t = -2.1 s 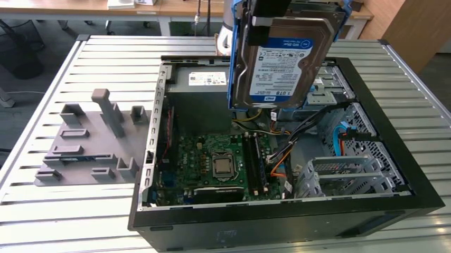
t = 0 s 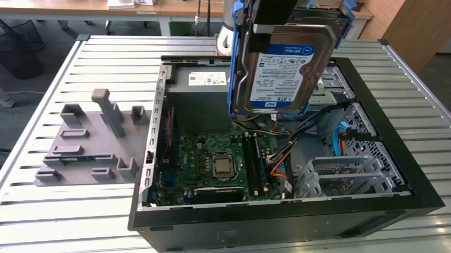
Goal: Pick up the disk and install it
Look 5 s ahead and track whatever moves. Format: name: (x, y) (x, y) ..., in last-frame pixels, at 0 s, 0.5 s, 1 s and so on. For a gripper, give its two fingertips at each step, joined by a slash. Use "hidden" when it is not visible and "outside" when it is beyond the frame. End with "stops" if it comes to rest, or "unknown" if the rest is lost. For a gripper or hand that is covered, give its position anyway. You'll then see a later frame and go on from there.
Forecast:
hard disk in blue caddy: (282, 61) (282, 63) (283, 64) (283, 66) (283, 67) (284, 69) (284, 70) (284, 70) (284, 70) (285, 70) (289, 71)
gripper: (252, 35)/(254, 50) (252, 36)/(255, 51) (252, 38)/(255, 53) (252, 39)/(255, 54) (253, 41)/(255, 56) (253, 42)/(255, 58) (253, 44)/(256, 59) (253, 43)/(256, 59) (253, 43)/(256, 59) (256, 43)/(258, 59) (260, 44)/(263, 59)

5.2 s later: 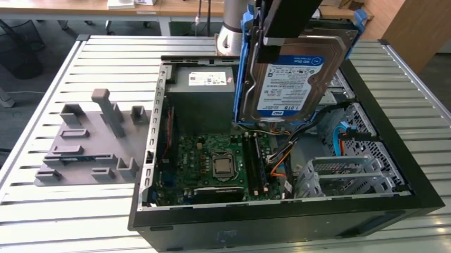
hard disk in blue caddy: (290, 71) (291, 74) (292, 77) (295, 78) (302, 79) (304, 80) (305, 82) (308, 85) (311, 88) (314, 91) (317, 93)
gripper: (260, 45)/(263, 60) (260, 48)/(263, 64) (261, 51)/(264, 67) (265, 52)/(268, 68) (273, 52)/(277, 68) (275, 53)/(279, 69) (275, 57)/(280, 74) (276, 62)/(280, 79) (277, 65)/(282, 82) (286, 67)/(291, 83) (288, 69)/(293, 85)

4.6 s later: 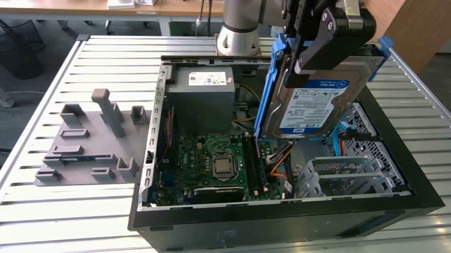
hard disk in blue caddy: (314, 92) (318, 93) (319, 98) (321, 102) (327, 108) (333, 114) (341, 116) (349, 118) (357, 120) (360, 122) (361, 123)
gripper: (286, 67)/(291, 84) (289, 69)/(294, 86) (289, 74)/(295, 91) (293, 80)/(298, 97) (297, 86)/(303, 104) (305, 91)/(311, 109) (313, 94)/(320, 112) (322, 97)/(329, 115) (332, 98)/(340, 116) (337, 100)/(345, 118) (337, 103)/(345, 121)

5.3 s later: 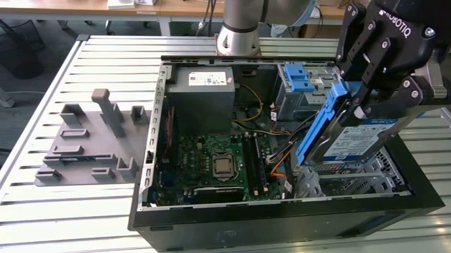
hard disk in blue caddy: (361, 124) (364, 124) (364, 125) (365, 125) (368, 126) (371, 128) (373, 129) (375, 130) stops
gripper: (339, 104)/(347, 122) (341, 104)/(350, 122) (342, 104)/(350, 122) (343, 105)/(351, 123) (346, 106)/(355, 124) (350, 107)/(359, 125) (354, 109)/(363, 126) (356, 110)/(365, 127) (359, 111)/(368, 128) stops

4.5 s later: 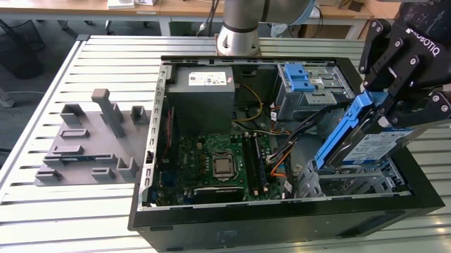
hard disk in blue caddy: (378, 132) (377, 133) (375, 134) (374, 135) (373, 136) (373, 137) (372, 138) (371, 139) (370, 140) stops
gripper: (360, 111)/(369, 129) (359, 112)/(369, 130) (359, 113)/(368, 131) (358, 115)/(367, 132) (357, 116)/(366, 133) (358, 116)/(367, 133) (357, 117)/(366, 134) (357, 118)/(366, 135) (356, 119)/(365, 136) (355, 121)/(363, 138) (354, 122)/(362, 139)

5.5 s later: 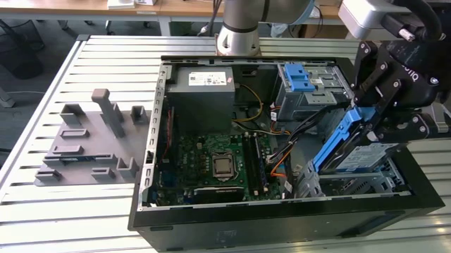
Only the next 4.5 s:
hard disk in blue caddy: (366, 143) (365, 145) (363, 147) (361, 149) (359, 151) (357, 153) (356, 155) (354, 157) (352, 158) (351, 160)
gripper: (352, 124)/(360, 141) (350, 127)/(358, 144) (349, 129)/(357, 145) (347, 131)/(355, 147) (346, 133)/(353, 150) (344, 136)/(351, 152) (342, 139)/(349, 155) (340, 141)/(347, 157) (338, 143)/(345, 159) (337, 146)/(343, 162)

